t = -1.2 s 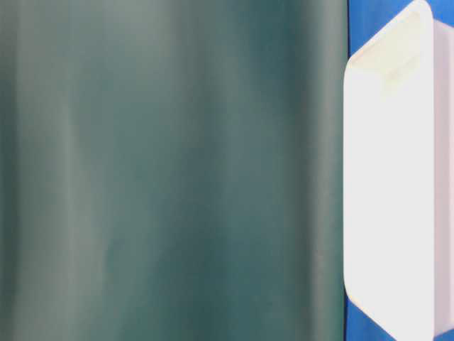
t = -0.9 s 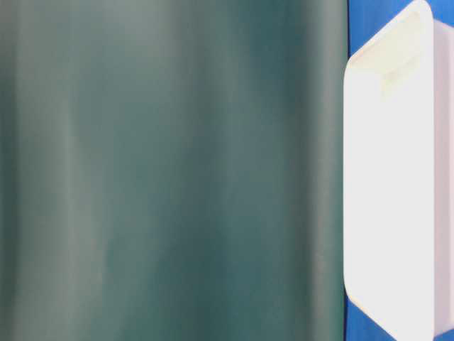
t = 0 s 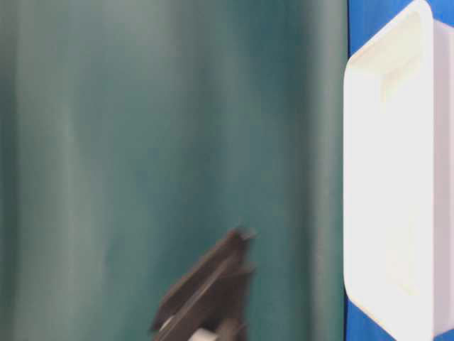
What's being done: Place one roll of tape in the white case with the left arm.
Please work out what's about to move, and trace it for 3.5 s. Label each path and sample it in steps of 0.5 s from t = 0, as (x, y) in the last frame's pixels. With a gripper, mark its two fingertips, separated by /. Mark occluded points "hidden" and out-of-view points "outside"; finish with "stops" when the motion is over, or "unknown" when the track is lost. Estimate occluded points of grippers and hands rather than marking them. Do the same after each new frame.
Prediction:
red tape roll: hidden hidden hidden hidden (404, 190) (342, 185) (376, 184) (411, 183)
robot gripper: outside (443, 186)/(453, 210) outside outside outside (340, 183)/(352, 185) (342, 191)/(350, 194) (345, 198)/(348, 203)

